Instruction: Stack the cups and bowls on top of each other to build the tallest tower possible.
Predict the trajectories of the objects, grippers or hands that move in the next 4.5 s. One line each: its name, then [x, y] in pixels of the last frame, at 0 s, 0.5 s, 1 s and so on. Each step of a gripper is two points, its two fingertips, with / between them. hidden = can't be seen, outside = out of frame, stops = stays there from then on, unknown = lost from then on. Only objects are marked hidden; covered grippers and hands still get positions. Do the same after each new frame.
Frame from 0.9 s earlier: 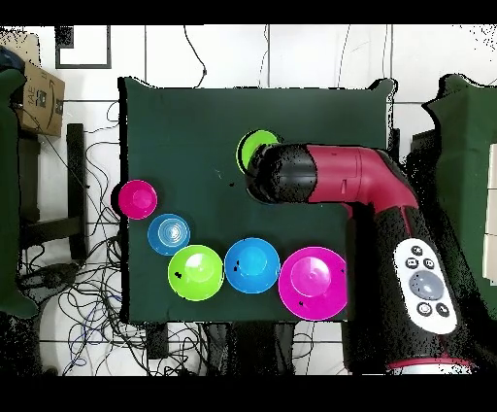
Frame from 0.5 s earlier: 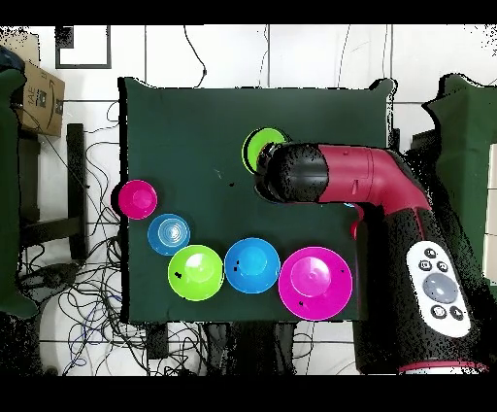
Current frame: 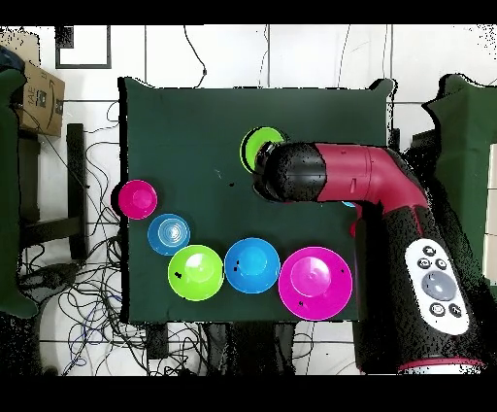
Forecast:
green cup: [262, 150] [263, 151] [264, 150] [270, 148] [272, 146] [271, 146] [269, 150] [270, 158] [275, 160] [273, 154]
gripper: [284, 159]/[284, 159] [284, 159]/[284, 159] [285, 158]/[285, 158] [292, 156]/[292, 156] [294, 155]/[294, 155] [293, 155]/[293, 155] [289, 158]/[289, 158] [289, 166]/[289, 166] [295, 167]/[295, 167] [293, 161]/[293, 161]

